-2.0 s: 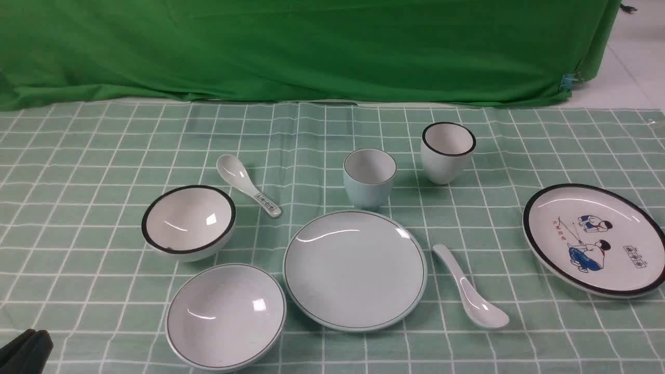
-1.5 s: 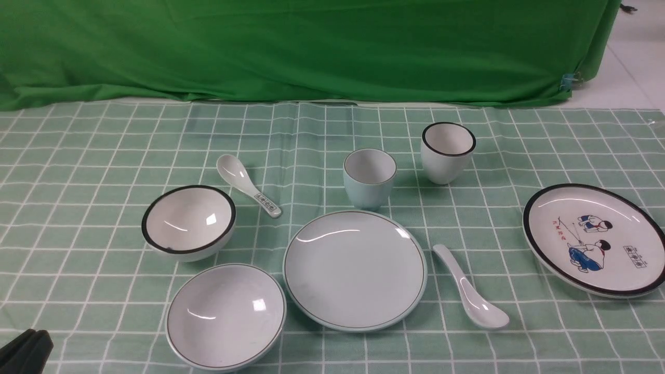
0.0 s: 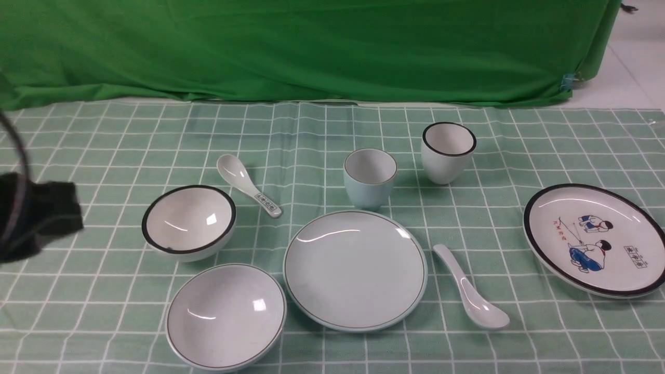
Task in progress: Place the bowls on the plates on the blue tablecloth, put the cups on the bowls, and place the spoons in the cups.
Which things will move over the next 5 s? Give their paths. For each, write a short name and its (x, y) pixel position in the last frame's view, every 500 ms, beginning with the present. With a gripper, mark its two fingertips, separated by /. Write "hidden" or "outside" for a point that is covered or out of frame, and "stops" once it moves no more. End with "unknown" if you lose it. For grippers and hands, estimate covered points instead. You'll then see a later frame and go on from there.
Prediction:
pale blue bowl: (226, 317) (226, 317) (226, 317) (270, 290) (314, 263) (351, 245) (358, 253) stops
pale blue cup: (370, 178) (370, 178) (370, 178) (370, 178) (370, 178) (370, 178) (370, 178) (370, 178) (368, 191) (360, 223) (356, 240)
robot's left gripper: (50, 204)/(52, 203) (118, 264)/(118, 264) (155, 264)/(168, 265) (162, 299)/(208, 300) (200, 230)/(202, 230) (310, 238)/(311, 238) (309, 232)/(328, 234) (341, 137)/(375, 137) (346, 167)/(352, 167) (335, 183)/(337, 183) (333, 218)/(337, 219)
robot's right gripper: outside outside (572, 290)/(574, 289) (550, 280)/(552, 279) (549, 277)/(553, 275) (646, 280)/(653, 277) (639, 266)/(647, 263) (638, 266)/(648, 262) (642, 263)/(652, 258) (635, 256)/(648, 251) (637, 264)/(650, 258)

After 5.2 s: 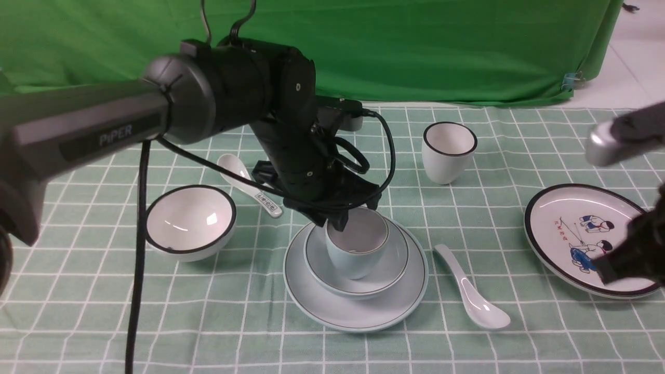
plain pale ceramic spoon: (473, 291) (473, 291) (476, 289) (452, 211) (386, 170) (352, 197) (349, 211) stops
robot's left gripper: (328, 218)/(342, 223) (283, 155)/(288, 157) (175, 226)/(176, 226) (169, 224)/(170, 224) (164, 220)/(165, 220) (163, 223)/(164, 223) (163, 223)/(164, 223) (166, 210)/(167, 211) (40, 266)/(41, 266) (0, 281)/(1, 281) (15, 281)/(16, 281)
robot's right gripper: (618, 260)/(631, 255) (482, 268)/(508, 255) (444, 284)/(471, 270) (448, 229)/(459, 224) (347, 138)/(361, 132) (332, 169)/(344, 162) (351, 200)/(373, 185) outside outside outside outside

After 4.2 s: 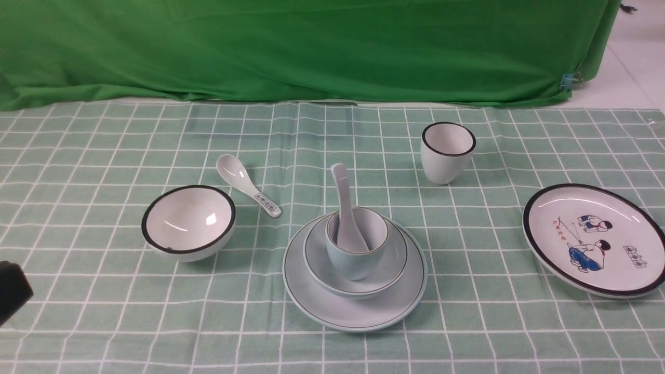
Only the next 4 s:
robot's left gripper: (1, 276)/(2, 277) outside (19, 318)/(20, 318) (30, 338)/(31, 339) stops

